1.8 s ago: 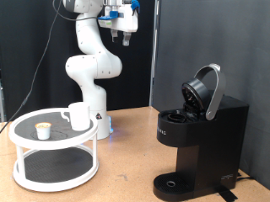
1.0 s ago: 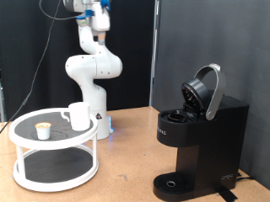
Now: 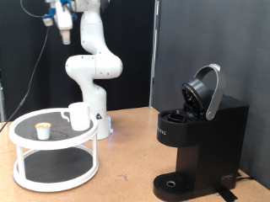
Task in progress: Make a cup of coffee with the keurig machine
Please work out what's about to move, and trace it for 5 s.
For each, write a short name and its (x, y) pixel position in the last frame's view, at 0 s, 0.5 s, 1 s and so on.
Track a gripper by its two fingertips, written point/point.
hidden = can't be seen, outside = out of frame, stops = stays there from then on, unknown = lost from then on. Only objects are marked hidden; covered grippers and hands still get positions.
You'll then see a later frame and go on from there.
white coffee pod with orange rim: (43, 131) (43, 131) (43, 131) (43, 131) (43, 131) (43, 131) (43, 131) (43, 131) (47, 128) (56, 120) (64, 112)
gripper: (63, 41)/(64, 43) (48, 42)/(47, 45) (45, 50)/(44, 54) (42, 78)/(40, 83) (40, 103)/(37, 109) (40, 119)/(38, 126) (41, 125)/(38, 133) (42, 126)/(40, 133) (43, 127)/(41, 131) (40, 112)/(39, 117) (49, 109)/(48, 113)

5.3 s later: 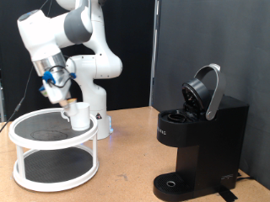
white coffee pod with orange rim: (70, 107) (92, 97) (115, 86) (128, 81) (140, 76) (154, 67) (157, 66) (162, 78) (168, 90) (173, 101) (173, 108)
gripper: (70, 104)/(69, 108) (84, 98)/(83, 103) (111, 84)/(112, 87) (122, 81)/(123, 83) (137, 75)/(139, 78) (149, 67)/(152, 69) (153, 66)/(155, 67) (158, 74)/(161, 76) (164, 88)/(167, 91) (169, 99)/(172, 102) (170, 105)/(173, 108)

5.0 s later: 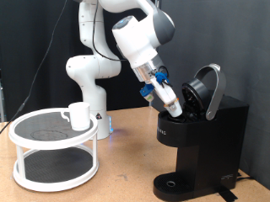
white coffee pod with orange rim: (173, 108) (175, 112) (176, 116) (177, 119) stops
gripper: (170, 105)/(173, 108) (170, 110)/(173, 113) (169, 106)/(175, 113) (162, 91)/(168, 97) (168, 79)/(174, 83) (173, 63)/(180, 66) (182, 58)/(191, 60) (204, 50)/(214, 50) (221, 49)/(232, 50) (232, 53)/(242, 54) (229, 61)/(230, 61)

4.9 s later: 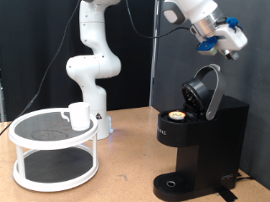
coffee machine lid with silver handle: (204, 92) (203, 92) (199, 93) (192, 97) (188, 102) (186, 109) stops
gripper: (230, 58)/(234, 58) (221, 70)/(221, 70) (212, 69)/(212, 69) (193, 74)/(193, 74) (180, 80)/(180, 80) (169, 99)/(169, 99) (166, 104)/(166, 104) (166, 104)/(166, 104) (167, 97)/(167, 97) (169, 89)/(169, 89) (153, 91)/(153, 91)

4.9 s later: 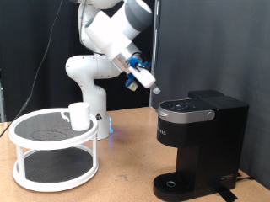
gripper: (157, 92)/(157, 92) (139, 84)/(139, 84) (134, 82)/(134, 82) (112, 77)/(112, 77) (97, 69)/(97, 69) (84, 69)/(84, 69) (69, 64)/(69, 64) (63, 66)/(63, 66) (64, 81)/(64, 82) (65, 94)/(64, 98) (66, 101)/(64, 106)

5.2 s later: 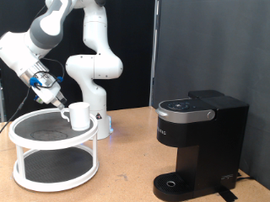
white mug: (78, 116) (78, 116) (78, 116) (79, 113) (80, 105) (82, 97) (93, 100) (112, 109) (123, 115) (125, 124) (127, 137)
gripper: (65, 103)/(63, 108) (65, 107)/(62, 113) (66, 109)/(63, 114) (66, 112)/(65, 114) (67, 109)/(67, 109) (65, 92)/(65, 92) (80, 98)/(80, 98) (98, 107)/(98, 107) (109, 111)/(109, 111) (111, 120)/(111, 120) (115, 134)/(115, 134)

